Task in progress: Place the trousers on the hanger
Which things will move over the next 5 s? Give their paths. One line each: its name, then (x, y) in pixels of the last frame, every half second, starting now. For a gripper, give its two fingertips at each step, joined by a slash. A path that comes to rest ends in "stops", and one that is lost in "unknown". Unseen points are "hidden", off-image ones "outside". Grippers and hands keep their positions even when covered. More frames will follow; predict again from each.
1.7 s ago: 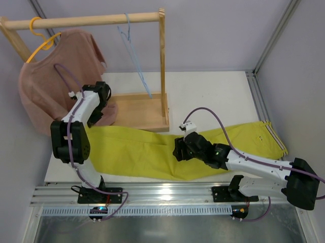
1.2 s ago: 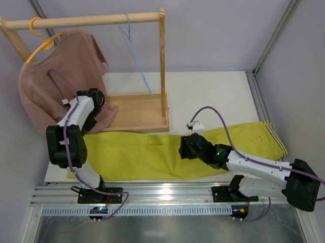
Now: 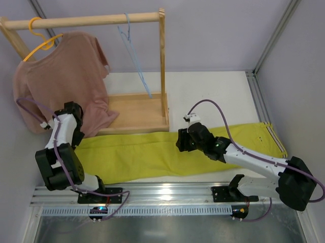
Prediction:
robot's left gripper: (72, 153)/(77, 146) (83, 166)/(87, 158) (80, 172)/(83, 164) (73, 161)/(77, 149) (78, 155)/(83, 142) (79, 159)/(83, 146) (78, 159)/(83, 146) (74, 161)/(77, 147) (76, 166)/(79, 155) (76, 165)/(79, 154) (78, 161)/(80, 152)
robot's right gripper: (177, 144)/(186, 142) (167, 150)/(176, 148) (166, 160)/(175, 158) (153, 153)/(159, 147) (149, 154)/(152, 147) (150, 152)/(153, 145) (149, 151)/(152, 146) (152, 149)/(152, 149) (153, 153)/(153, 153) stops

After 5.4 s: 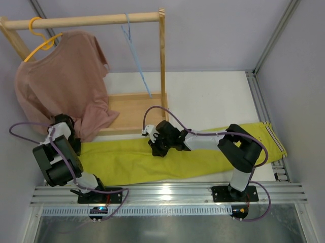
robot's left gripper: (78, 155)/(78, 155) (75, 152)/(75, 152) (76, 156)/(77, 153) (73, 159)/(75, 152) (75, 161)/(77, 153) (75, 159)/(77, 153) (75, 158)/(75, 157) (74, 155)/(74, 155) (70, 148)/(70, 148) (70, 144)/(70, 144) (73, 140)/(73, 140)
robot's right gripper: (153, 154)/(153, 154) (153, 152)/(153, 152) (153, 153)/(153, 153) (153, 153)/(153, 153) (153, 154)/(153, 154) (153, 154)/(153, 154) (153, 154)/(153, 154) (153, 154)/(153, 154) (151, 151)/(151, 151) (152, 146)/(152, 146) (153, 145)/(153, 145)

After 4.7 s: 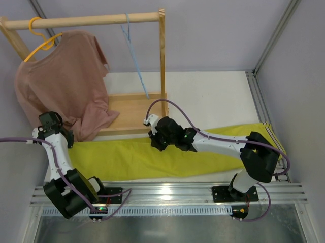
robot's left gripper: (72, 143)/(72, 143) (73, 141)/(73, 141) (69, 149)/(72, 141) (69, 153)/(71, 145) (79, 162)/(80, 158) (79, 164)/(80, 160) (79, 161)/(79, 161) stops
robot's right gripper: (152, 145)/(152, 145) (153, 146)/(153, 146) (154, 144)/(154, 144) (155, 139)/(155, 139) (163, 141)/(169, 139) (197, 127)/(202, 130) (201, 131)/(205, 135) (201, 138)/(204, 141) (201, 137)/(205, 141) (203, 138)/(207, 142) (209, 139)/(209, 139)

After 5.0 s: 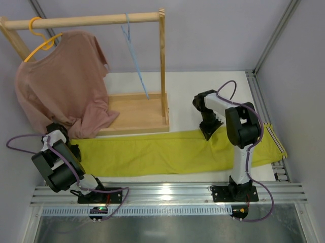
robot's left gripper: (79, 161)/(79, 161) (78, 162)/(78, 162) (75, 164)/(75, 164) (66, 158)/(67, 152) (83, 142)/(86, 135) (94, 149)/(98, 141) (81, 165)/(83, 158) (87, 144)/(91, 137) (113, 141)/(118, 136) (121, 146)/(126, 140) (119, 146)/(124, 140)
robot's right gripper: (209, 140)/(209, 140) (209, 131)/(209, 131) (207, 129)/(207, 129) (206, 121)/(213, 124) (210, 126)/(219, 131) (231, 133)/(239, 140) (224, 130)/(232, 135) (224, 122)/(232, 127) (224, 147)/(227, 151) (225, 157)/(228, 161) (225, 153)/(229, 158)

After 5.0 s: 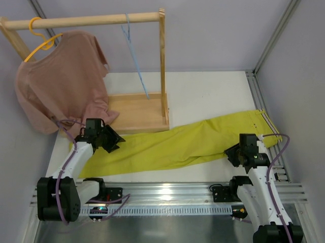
robot's left gripper: (119, 146)/(124, 140) (118, 149)/(123, 143) (116, 149)/(121, 142) (115, 149)/(120, 142) (107, 151)/(112, 144) (107, 151)/(111, 144) (104, 151)/(107, 143) (94, 150)/(98, 142) (93, 151)/(97, 143) (91, 152)/(94, 144) (89, 152)/(93, 144)
robot's right gripper: (225, 153)/(229, 158) (225, 152)/(228, 158) (226, 151)/(228, 156) (225, 153)/(225, 154) (231, 158)/(231, 159) (236, 159)/(237, 160) (233, 146)/(238, 154) (230, 150)/(236, 160) (225, 122)/(232, 130) (234, 130)/(239, 138) (244, 125)/(249, 133)

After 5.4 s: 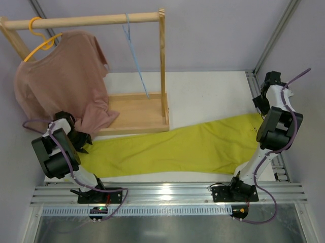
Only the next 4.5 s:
robot's left gripper: (87, 153)/(91, 145) (87, 153)/(91, 145) (87, 153)/(91, 145) (87, 153)/(90, 145) (85, 153)/(89, 142) (87, 151)/(91, 137) (84, 153)/(88, 138) (86, 158)/(89, 139) (81, 169)/(80, 151) (80, 176)/(73, 161)
robot's right gripper: (257, 109)/(263, 116) (260, 113)/(265, 121) (260, 117)/(260, 117) (266, 119)/(266, 119) (257, 111)/(262, 117) (214, 104)/(221, 110) (173, 140)/(179, 141) (166, 143)/(172, 146) (177, 134)/(182, 139) (177, 135)/(182, 140)

